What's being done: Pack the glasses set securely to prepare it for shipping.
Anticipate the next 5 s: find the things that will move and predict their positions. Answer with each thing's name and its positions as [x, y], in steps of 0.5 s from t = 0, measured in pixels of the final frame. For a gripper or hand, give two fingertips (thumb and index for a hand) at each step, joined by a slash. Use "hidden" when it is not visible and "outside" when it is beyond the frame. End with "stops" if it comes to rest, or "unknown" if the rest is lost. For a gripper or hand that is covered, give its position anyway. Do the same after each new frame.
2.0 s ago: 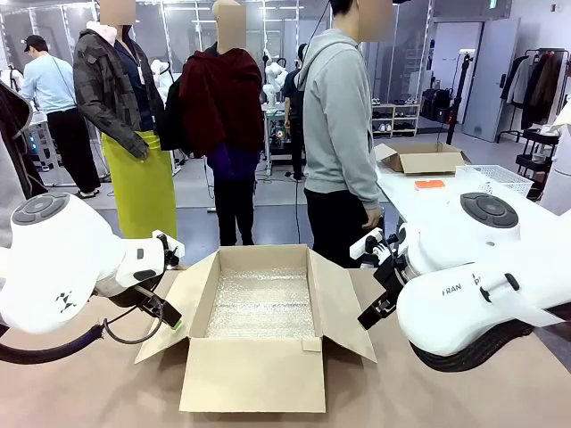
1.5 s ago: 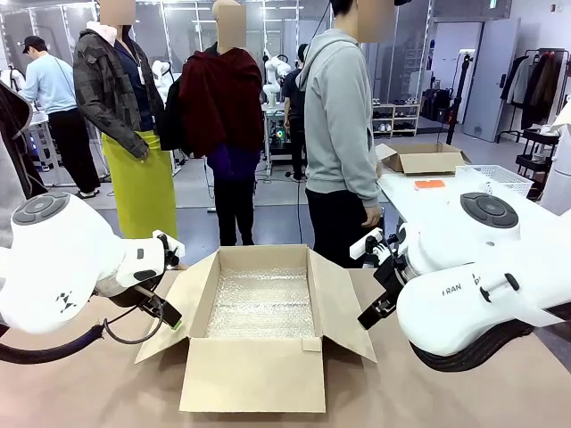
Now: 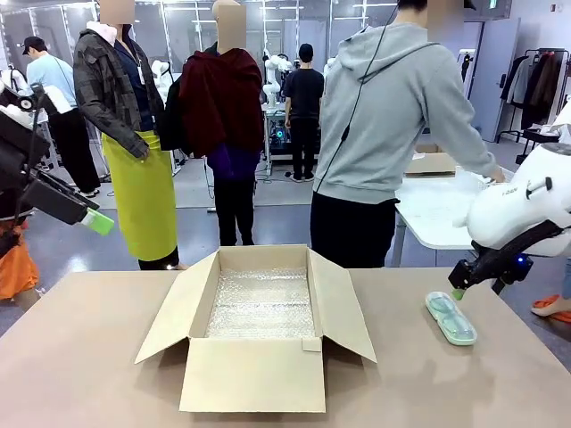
green glasses case: [451, 318] [451, 318] [451, 318] [451, 318] [451, 318] [451, 311] [451, 300] [421, 274] [374, 256] [315, 251] [281, 263]
pink glasses case: hidden hidden [424, 151] [416, 149] [407, 148] [403, 149] [401, 152] [401, 156] hidden hidden hidden
hand on the left: [502, 178]/[505, 185] [495, 170]/[498, 176] [434, 140]/[432, 149] [423, 142]/[421, 151] [412, 144]/[410, 153] [405, 145]/[401, 156] [400, 147]/[395, 158] [399, 150]/[395, 160] outside outside outside
hand on the right: outside outside outside outside [391, 147]/[394, 156] [389, 149]/[393, 158] [385, 152]/[391, 161] [385, 153]/[392, 163] outside [377, 182]/[370, 187] outside
robot's right gripper: [496, 294]/[458, 297] [488, 303]/[450, 305] [487, 305]/[449, 307] [468, 314]/[433, 316] [460, 321]/[431, 322] [450, 322]/[439, 322] [453, 303]/[429, 304] [429, 277]/[410, 284] [371, 258]/[367, 269] [306, 250]/[304, 262] [274, 259]/[273, 271]

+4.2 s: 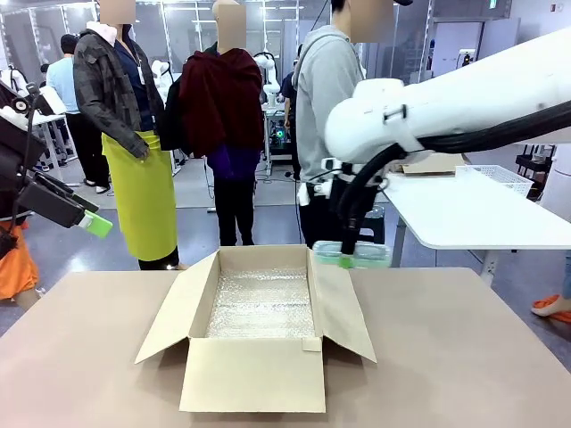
green glasses case: [352, 254] [290, 250] [275, 271] [266, 287] [266, 293] stops
hand on the right: outside [377, 182]/[370, 187] outside outside outside outside outside outside [359, 193]/[362, 208] [366, 194]/[363, 211] [360, 192]/[365, 210]
robot's right gripper: [344, 256]/[342, 267] [287, 250]/[285, 262] [271, 269]/[269, 281] [261, 287]/[259, 304] [263, 282]/[262, 300] [264, 281]/[262, 299] [264, 281]/[263, 299] [261, 271]/[259, 289] [273, 250]/[269, 268] [329, 232]/[316, 249] [443, 236]/[417, 253]

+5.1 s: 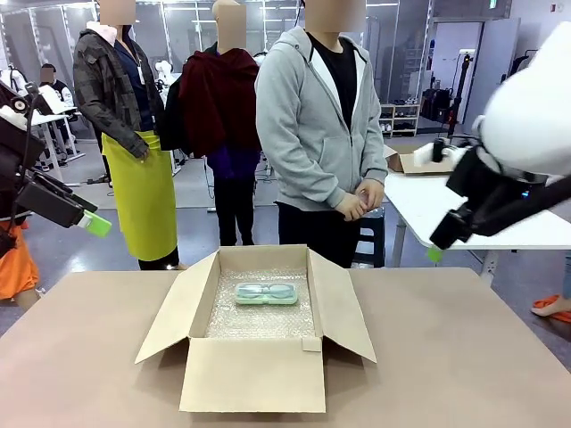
pink glasses case: [361, 201] [361, 203] [361, 205] [360, 206] [358, 208] stops
robot's right gripper: [464, 244]/[434, 259] [508, 276]/[466, 281] stops

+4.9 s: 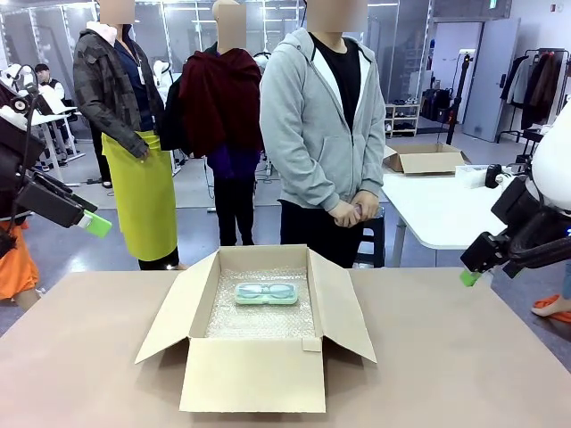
pink glasses case: [355, 210] [358, 210] [361, 210] [364, 209] [366, 208] [366, 208] [368, 207] [373, 204] [373, 205] [373, 225] [402, 263]
hand on the left: [360, 213]/[356, 223] [362, 213]/[359, 222] [365, 212]/[362, 222] [368, 211]/[364, 221] [370, 210]/[366, 220] [370, 208]/[367, 219] [375, 205]/[372, 215] [384, 200]/[380, 210] [384, 202]/[379, 213] [385, 219]/[380, 233] [412, 254]/[424, 267]
hand on the right: [352, 202]/[360, 219] [355, 201]/[364, 219] [358, 201]/[367, 219] [361, 199]/[369, 218] [363, 199]/[371, 218] [369, 197]/[376, 215] [375, 194]/[382, 211] [379, 191]/[385, 208] [378, 193]/[385, 210] [381, 205]/[387, 213] [374, 208]/[379, 216]

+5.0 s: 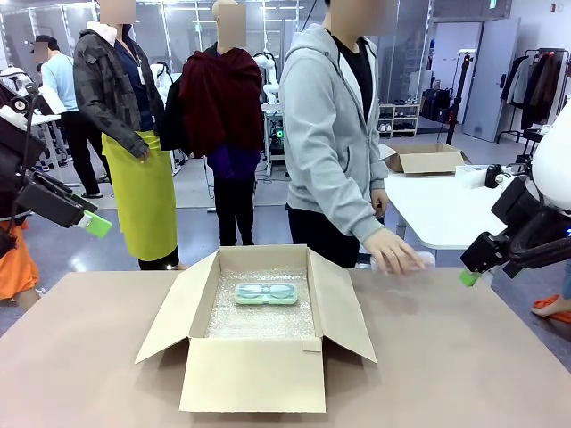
pink glasses case: [402, 263] [414, 288] [421, 303] stops
hand on the left: [412, 254]/[424, 267] [422, 273]/[436, 283] [397, 269]/[402, 276] [354, 241]/[346, 248] [379, 228]/[373, 238] [408, 218]/[415, 229] [408, 210]/[414, 220] [399, 207]/[402, 216] [385, 203]/[384, 212] [373, 200]/[368, 210] outside
hand on the right: [374, 208]/[379, 216] outside outside [394, 186]/[398, 193] [400, 184]/[404, 192] [408, 195]/[416, 200] [390, 194]/[399, 197] [381, 174]/[388, 176] [379, 159]/[386, 160] [388, 160]/[395, 162] [404, 165]/[411, 166]
robot's right gripper: [507, 276]/[466, 282] [507, 276]/[466, 282] [507, 276]/[466, 282] [507, 276]/[466, 282] [507, 276]/[466, 282] [506, 273]/[466, 278] [489, 260]/[456, 265] [474, 257]/[448, 262] [447, 262]/[441, 278] [442, 261]/[440, 279] [437, 263]/[439, 282]

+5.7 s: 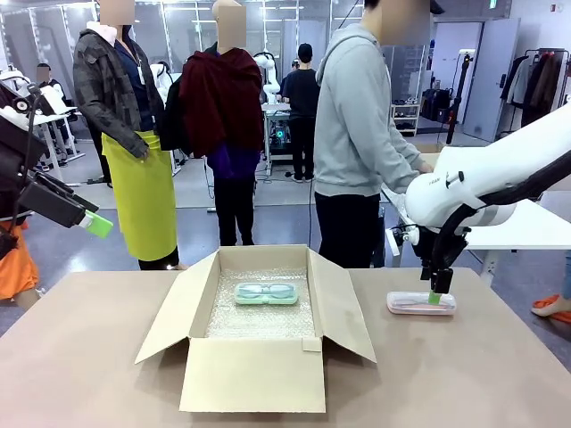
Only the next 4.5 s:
pink glasses case: [421, 303] [421, 303] [421, 303] [421, 303] [420, 297] [421, 278] [421, 264] [416, 262] [411, 259] [363, 239]
hand on the left: outside outside outside outside [419, 193]/[421, 202] outside outside outside [423, 127]/[428, 133] outside
hand on the right: [426, 170]/[434, 173] outside outside [415, 181]/[422, 185] outside [404, 154]/[413, 156] [394, 150]/[400, 154] [389, 151]/[395, 155] [384, 152]/[390, 157] outside
robot's right gripper: [425, 282]/[432, 302] [424, 287]/[432, 308] [419, 291]/[427, 312] [417, 299]/[423, 314] [418, 305]/[420, 311] [416, 275]/[422, 290] [416, 266]/[423, 281] [417, 267]/[423, 281] [406, 260]/[412, 274] [356, 238]/[361, 252]

